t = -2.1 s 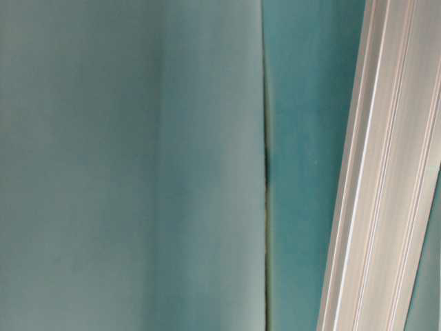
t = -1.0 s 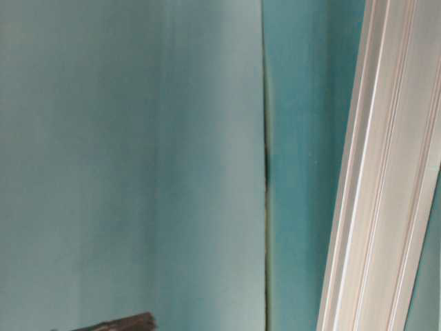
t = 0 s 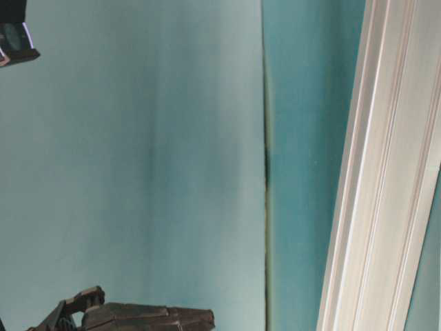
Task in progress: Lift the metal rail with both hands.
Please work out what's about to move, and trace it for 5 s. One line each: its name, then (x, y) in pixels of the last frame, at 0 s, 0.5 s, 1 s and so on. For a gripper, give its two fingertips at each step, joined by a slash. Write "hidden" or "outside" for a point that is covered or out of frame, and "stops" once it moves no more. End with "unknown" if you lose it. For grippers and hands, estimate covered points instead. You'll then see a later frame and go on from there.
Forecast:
silver metal rail: (391, 165) (391, 165) (391, 165) (391, 165) (391, 165) (391, 165) (391, 165) (389, 165) (343, 164) (265, 163) (216, 161)
left gripper: (212, 315)/(214, 323) (227, 298)/(228, 304) (260, 298)/(261, 303) (294, 299)/(295, 304) (328, 300)/(329, 305) (348, 299)/(350, 305) (357, 304)/(373, 320) (359, 310)/(388, 330) (316, 311)/(345, 330) (245, 313)/(269, 330) (200, 314)/(222, 330)

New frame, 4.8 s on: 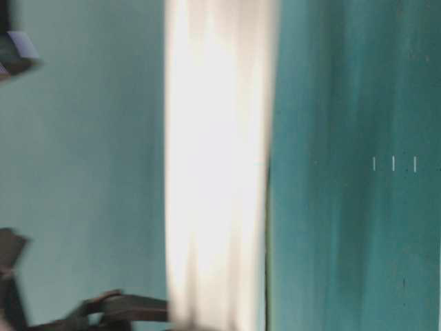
silver metal rail: (216, 161) hidden hidden hidden hidden hidden hidden (57, 147) (209, 157) (295, 163) (359, 166)
left gripper: (200, 314)/(222, 330) outside outside outside outside outside outside (48, 322)/(55, 330) (191, 326)/(205, 330) (277, 327)/(297, 330) (340, 325)/(361, 330)

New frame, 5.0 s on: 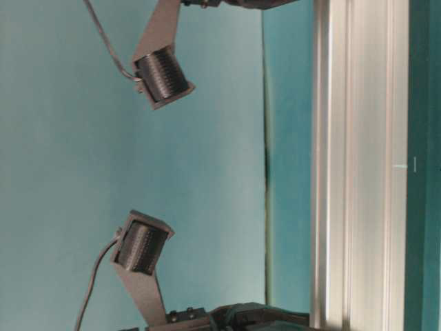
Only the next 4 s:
silver metal rail: (360, 165) (378, 166) (389, 167) stops
left gripper: (341, 325)/(362, 330) (357, 327)/(379, 330) (367, 324)/(395, 330) (368, 317)/(408, 330) (368, 309)/(421, 330) (358, 316)/(396, 330) (212, 321)/(214, 330) outside outside
right gripper: (343, 0)/(364, 0) (359, 0)/(381, 0) (369, 0)/(395, 0) (371, 0)/(403, 0) (372, 0)/(411, 0) (361, 14)/(403, 0) (220, 43)/(233, 26) outside outside

